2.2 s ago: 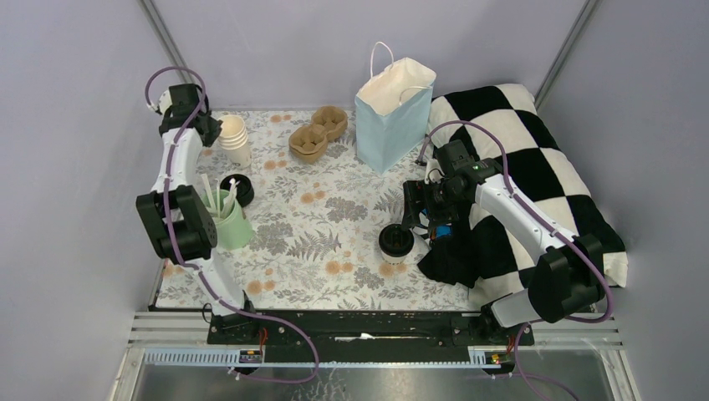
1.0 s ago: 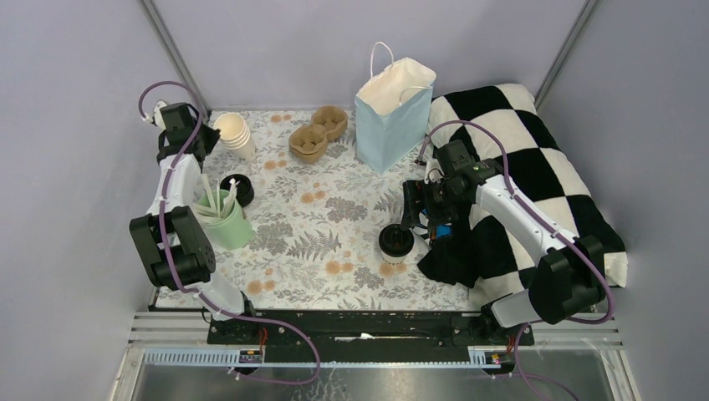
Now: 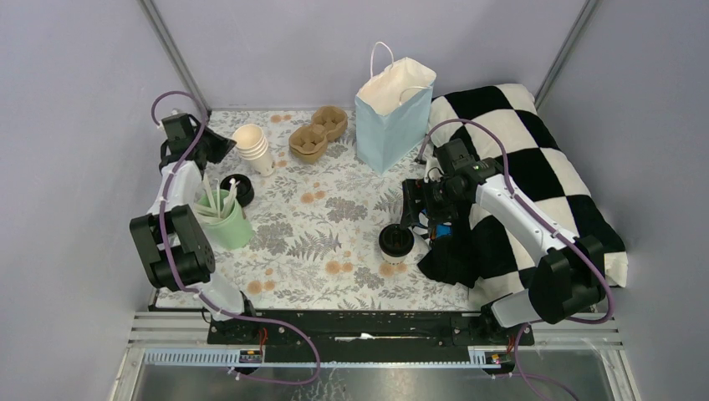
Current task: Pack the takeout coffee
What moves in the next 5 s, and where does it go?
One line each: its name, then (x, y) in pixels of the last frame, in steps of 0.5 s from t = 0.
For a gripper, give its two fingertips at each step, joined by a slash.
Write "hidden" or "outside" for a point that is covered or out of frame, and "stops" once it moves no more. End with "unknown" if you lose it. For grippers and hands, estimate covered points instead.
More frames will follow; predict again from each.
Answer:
stack of white paper cups: (256, 151) (283, 169) (308, 191) (312, 192) (312, 191) (311, 189) (306, 188) (304, 187) (295, 186) stops
single white paper cup: (250, 142) (280, 160) (306, 182) (311, 184) (311, 183) (310, 181) (307, 177) (305, 177) (293, 178) stops
robot's left gripper: (235, 141)/(235, 141) (268, 154)/(268, 154) (292, 183)/(292, 183) (295, 184)/(295, 184) (297, 182)/(297, 182) (296, 180)/(296, 180) (295, 175)/(295, 175) (292, 174)/(292, 174) (276, 174)/(276, 174) (263, 162)/(263, 162) (267, 181)/(282, 171)
robot's right gripper: (401, 227)/(427, 225) (392, 198)/(419, 200) (328, 181)/(347, 190) (328, 188)/(342, 197) (328, 185)/(341, 193) (325, 183)/(342, 188) (322, 197)/(342, 197) (327, 185)/(352, 180) (363, 178)/(389, 174) (378, 180)/(405, 177) (383, 188)/(410, 184)

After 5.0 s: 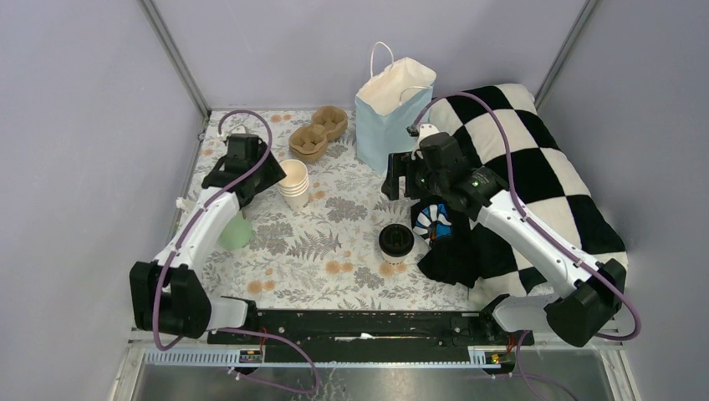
stack of white paper cups: (294, 186) (292, 182) (290, 177) (270, 164) (247, 150) (239, 143) (230, 136) (228, 141) (227, 149) (236, 146) (227, 155)
single white paper cup: (292, 178) (291, 174) (289, 169) (268, 157) (244, 144) (235, 136) (226, 129) (223, 133) (223, 140) (231, 138) (238, 134)
robot's left gripper: (268, 181)/(282, 172) (276, 175)/(280, 173) (275, 171)/(275, 171) (254, 155)/(254, 155) (226, 142)/(226, 142) (215, 140)/(215, 140) (212, 136)/(212, 136) (204, 138)/(204, 138) (205, 140)/(205, 140) (211, 147)/(211, 147) (202, 148)/(202, 148)

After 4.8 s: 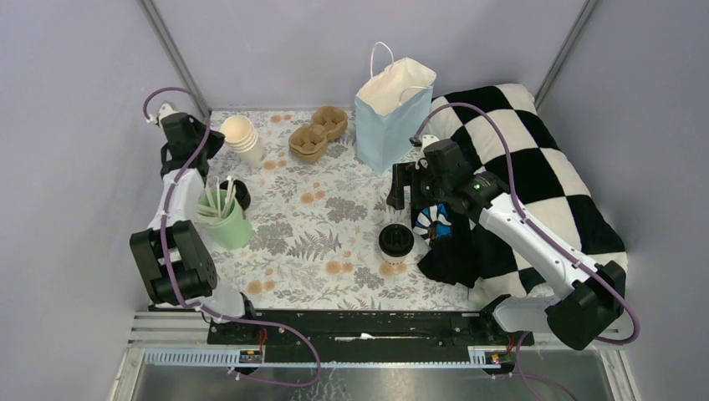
stack of white paper cups: (244, 142) (202, 176) hidden hidden (176, 194) (176, 194) (176, 194) (180, 188) (231, 141) (270, 151) (313, 179)
single white paper cup: (238, 134) hidden hidden hidden hidden hidden hidden hidden (228, 132) (263, 144) (307, 172)
robot's left gripper: (218, 135)/(218, 135) (210, 144)/(210, 144) (199, 150)/(217, 134) (188, 177)/(210, 163) (180, 153)/(200, 139) (170, 164)/(188, 152) (171, 168)/(180, 162) (181, 163)/(182, 163) (211, 134)/(212, 133) (250, 151)/(251, 151) (291, 175)/(292, 174)
robot's right gripper: (388, 201)/(414, 197) (388, 201)/(414, 197) (388, 203)/(414, 199) (383, 210)/(409, 207) (382, 214)/(407, 211) (381, 214)/(406, 212) (380, 215)/(405, 213) (380, 214)/(404, 212) (381, 215)/(406, 212) (373, 209)/(397, 208) (328, 193)/(349, 201)

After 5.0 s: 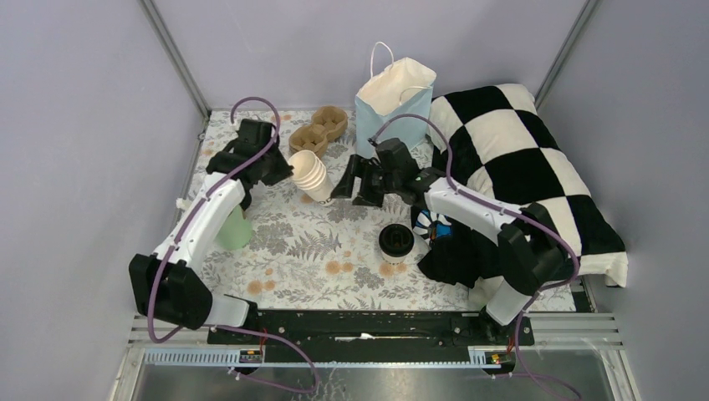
stack of white paper cups: (311, 177) (321, 190) (327, 199) (327, 198) (327, 198) (324, 196) (319, 193) (321, 180) (323, 187) (324, 196) (326, 195)
single white paper cup: (306, 171) (318, 183) (326, 193) (326, 192) (326, 191) (324, 189) (318, 188) (320, 176) (322, 182) stops
robot's left gripper: (289, 173)/(290, 172) (302, 187)/(303, 186) (300, 189)/(312, 184) (309, 190)/(309, 190) (308, 188)/(308, 188) (308, 189)/(308, 189) (305, 191)/(305, 191) (308, 184)/(308, 184) (307, 193)/(307, 193) stops
robot's right gripper: (332, 195)/(352, 202) (325, 187)/(344, 197) (336, 188)/(355, 198) (343, 190)/(360, 199) (339, 200)/(353, 209) (336, 197)/(349, 205) (332, 196)/(348, 200) (332, 208)/(353, 208) (338, 210)/(357, 191) (331, 199)/(345, 176) (325, 200)/(338, 178)

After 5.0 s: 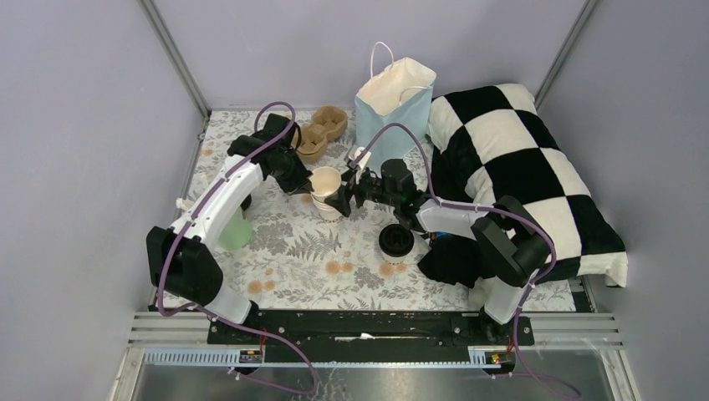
stack of white paper cups: (326, 195) (319, 186) (321, 187) (294, 173) (259, 155) (239, 143) (228, 138) stops
single white paper cup: (325, 186) (317, 176) (320, 180) (294, 167) (259, 150) (237, 136) (224, 125) (239, 115) (355, 160) (381, 190) (399, 210)
robot's left gripper: (312, 190)/(312, 190) (301, 178)/(301, 178) (306, 182)/(306, 182) (281, 173)/(281, 173) (245, 153)/(245, 153) (222, 143)/(222, 143) (212, 133)/(212, 133) (209, 114)/(209, 114) (351, 171)/(351, 171) (381, 202)/(381, 202) (360, 197)/(384, 194)
robot's right gripper: (325, 200)/(339, 178) (339, 190)/(359, 169) (365, 184)/(390, 164) (376, 193)/(403, 172) (384, 198)/(411, 178) (384, 199)/(411, 179) (384, 201)/(411, 180) (386, 201)/(413, 181) (428, 181)/(464, 169) (438, 186)/(474, 177) (436, 191)/(472, 182)

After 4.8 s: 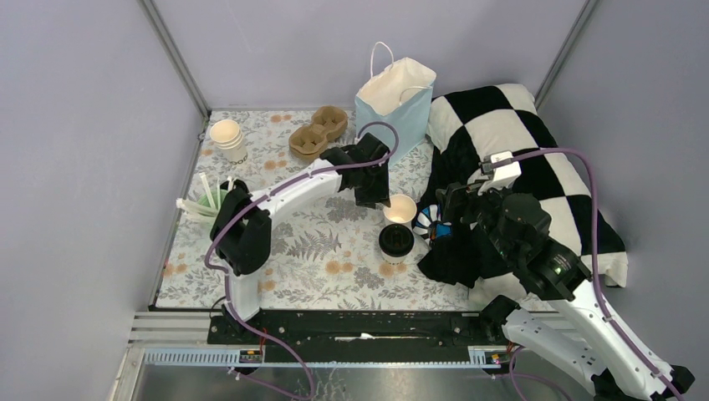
black plastic cup lid: (234, 194) (234, 194) (234, 194) (234, 194) (234, 194) (233, 192) (233, 183) (243, 154) (314, 128) (371, 126) (380, 133)
robot's left gripper: (376, 206)/(389, 204) (264, 166)/(292, 156) (236, 178)/(254, 174) (238, 184)/(251, 180) (235, 187)/(245, 184) (240, 186)/(244, 185) (240, 185)/(242, 185) (244, 156)/(245, 155) (326, 101)/(326, 100) (370, 111)/(370, 110) (379, 119)/(378, 118)
robot's right gripper: (437, 190)/(474, 180) (426, 201)/(460, 188) (414, 211)/(444, 196) (413, 212)/(444, 196) (413, 211)/(443, 195) (412, 212)/(442, 197) (412, 213)/(442, 197) (411, 213)/(441, 198) (394, 186)/(424, 175) (388, 139)/(401, 139) (381, 134)/(392, 140)

